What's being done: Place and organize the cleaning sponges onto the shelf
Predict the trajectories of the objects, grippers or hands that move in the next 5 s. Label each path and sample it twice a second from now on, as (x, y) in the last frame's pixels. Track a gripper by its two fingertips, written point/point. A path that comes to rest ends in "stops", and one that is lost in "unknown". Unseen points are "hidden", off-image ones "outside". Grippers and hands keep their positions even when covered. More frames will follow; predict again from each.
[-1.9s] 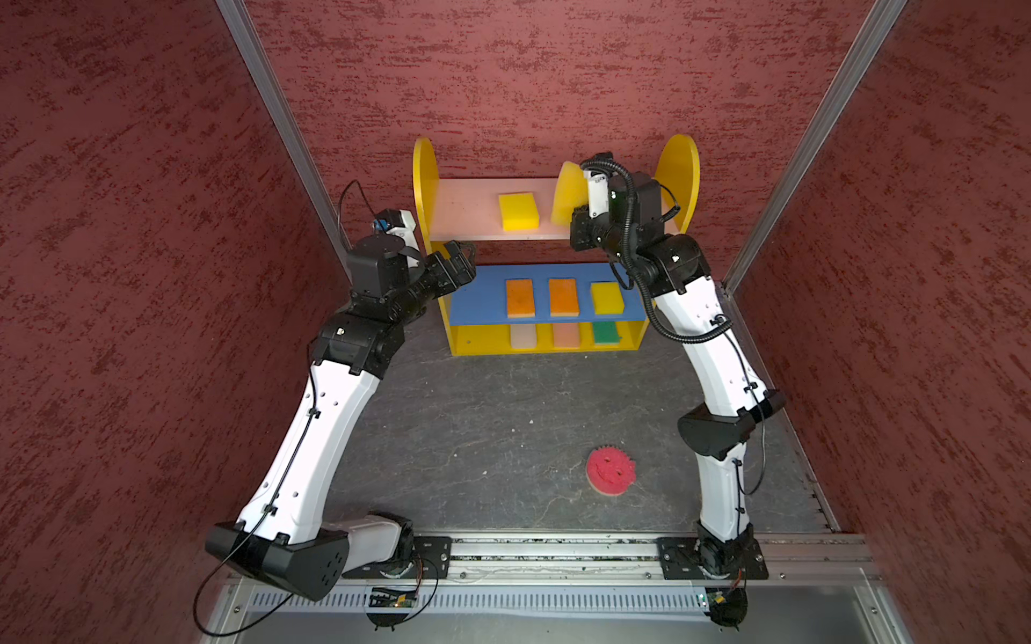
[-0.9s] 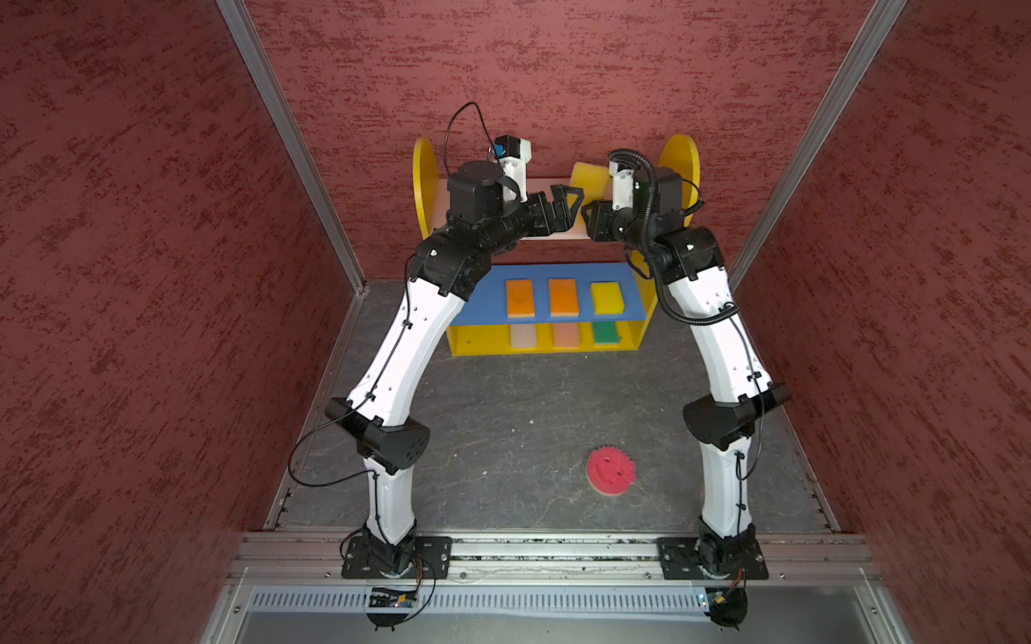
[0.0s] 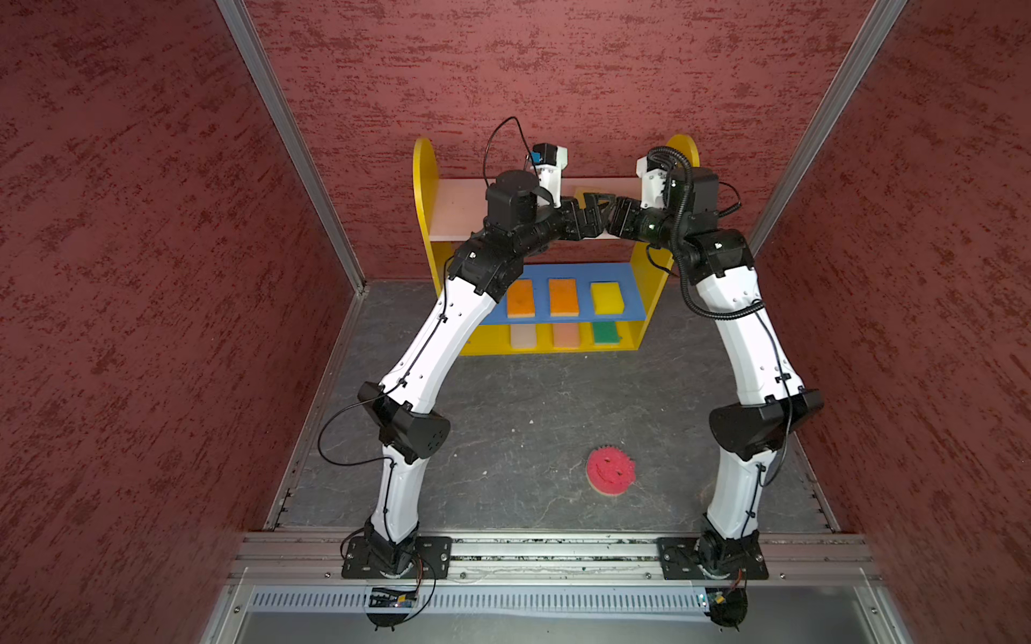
robot's left gripper: (576, 199)/(614, 198) (577, 203)/(615, 200) (577, 207)/(613, 204) (564, 197)/(604, 193) (563, 201)/(602, 196) (569, 211)/(606, 205) (567, 216)/(605, 209) (540, 198)/(581, 191) (515, 209)/(556, 200) (483, 218)/(521, 205) (499, 229)/(517, 222)
robot's right gripper: (599, 208)/(616, 212) (596, 204)/(607, 208) (589, 202)/(599, 206) (586, 202)/(600, 206) (583, 203)/(599, 206) (590, 206)/(598, 208) (591, 206)/(594, 207) (586, 207)/(595, 210) (586, 205)/(598, 210) (588, 206)/(600, 210) (597, 221)/(597, 221)

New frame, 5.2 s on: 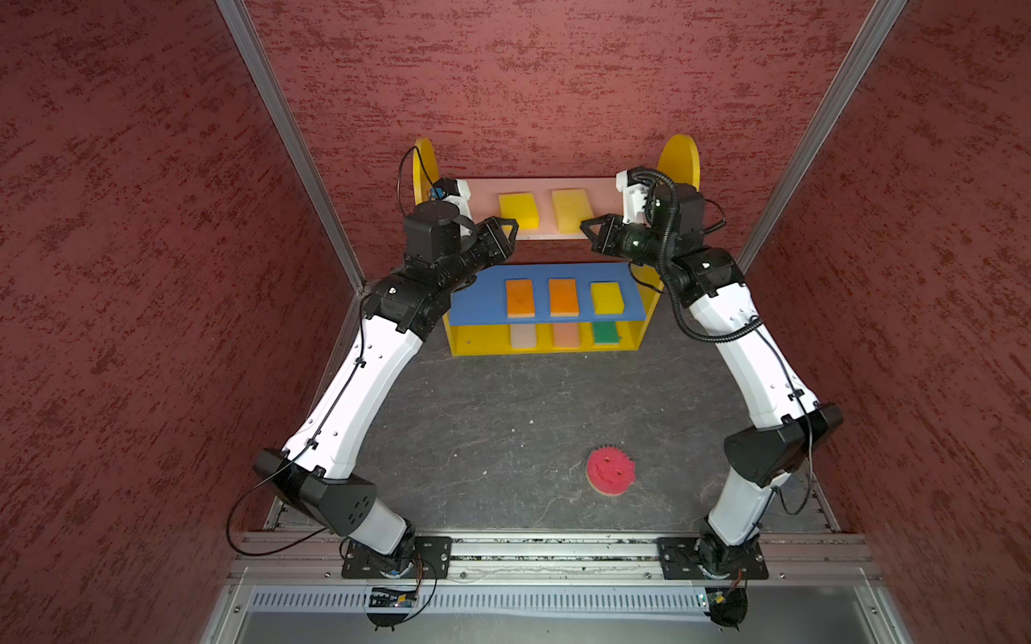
robot's left gripper: (499, 231)/(515, 223) (512, 237)/(523, 231) (512, 235)/(522, 229) (510, 227)/(520, 220) (511, 224)/(521, 217) (510, 221)/(520, 214) (509, 221)/(519, 215) (500, 210)/(513, 202) stops
robot's right gripper: (583, 224)/(583, 224) (574, 222)/(574, 222) (576, 232)/(576, 232) (610, 244)/(610, 244) (609, 248)/(609, 248) (608, 249)/(608, 249) (608, 252)/(608, 252) stops

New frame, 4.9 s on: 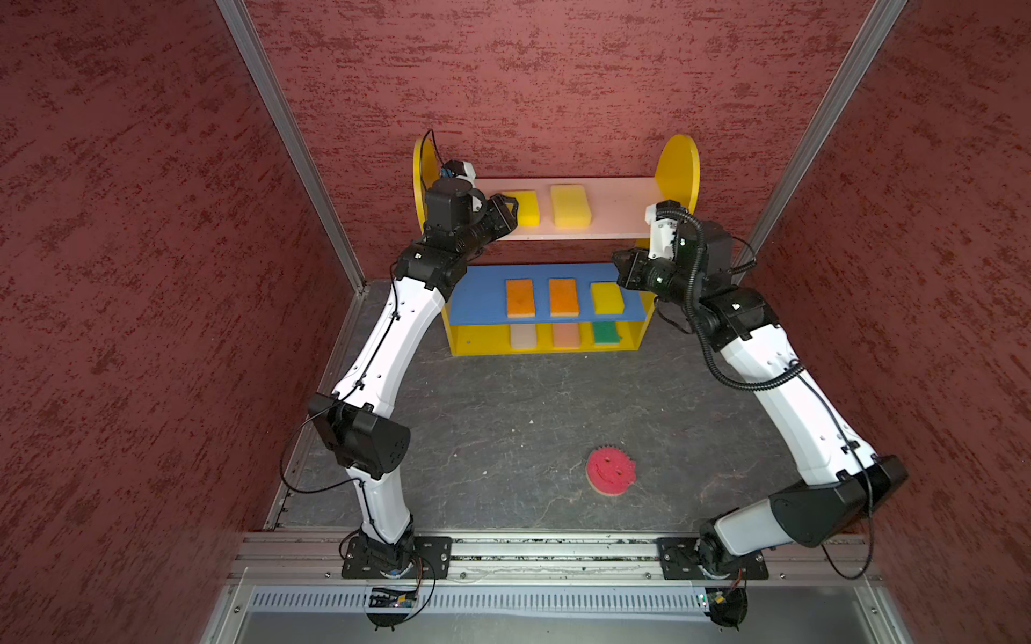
round pink smiley sponge: (611, 470) (611, 470) (611, 470) (606, 455) (599, 417) (591, 364) (618, 247) (630, 200) (636, 198) stops
robot's left gripper: (497, 210)/(515, 201) (472, 208)/(495, 196) (463, 284)/(491, 275) (478, 341)/(506, 331) (481, 356)/(510, 347) (472, 360)/(499, 349) (469, 358)/(495, 347) stops
robot's right gripper: (613, 255)/(614, 255) (627, 313)/(635, 314) (609, 475)/(634, 475) (609, 483)/(635, 488) (604, 432)/(608, 433) (609, 375)/(610, 375) (651, 208)/(651, 208) (644, 215)/(644, 215) (644, 213)/(650, 217) (643, 213)/(652, 218) (644, 208)/(661, 215)

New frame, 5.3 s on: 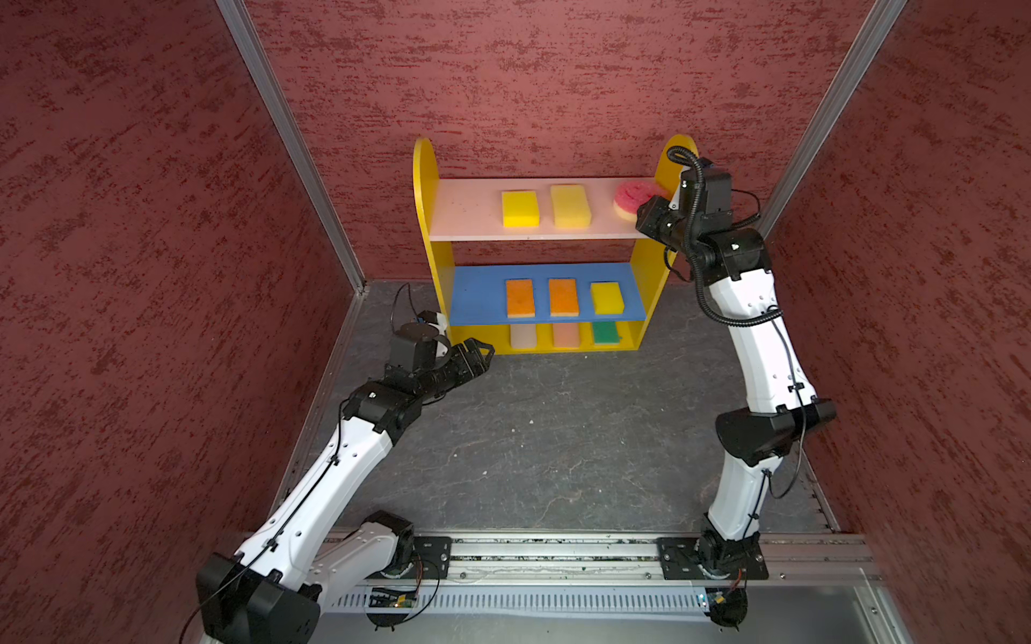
robot's right gripper: (641, 209)/(657, 217) (632, 198)/(647, 205) (627, 187)/(648, 187) (626, 192)/(646, 190) (634, 193)/(635, 193) (635, 197)/(635, 197) (640, 191)/(640, 191) (631, 199)/(649, 199) (633, 197)/(651, 196) (617, 200)/(635, 195) (627, 197)/(631, 196)

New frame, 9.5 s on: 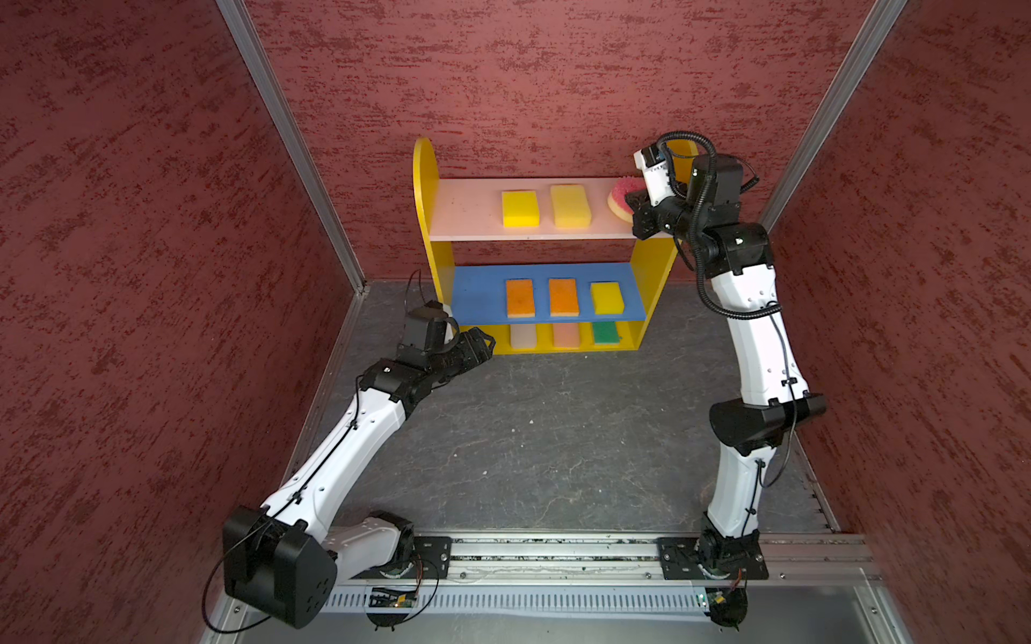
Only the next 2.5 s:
robot's left gripper: (467, 355)/(493, 341) (467, 355)/(493, 341) (467, 354)/(493, 340) (411, 328)/(451, 315) (373, 365)/(419, 355) (386, 376)/(426, 370)
robot's right gripper: (629, 196)/(629, 196) (628, 200)/(632, 198) (622, 199)/(634, 194) (664, 259)/(709, 250) (662, 372)/(703, 378) (679, 362)/(718, 372)

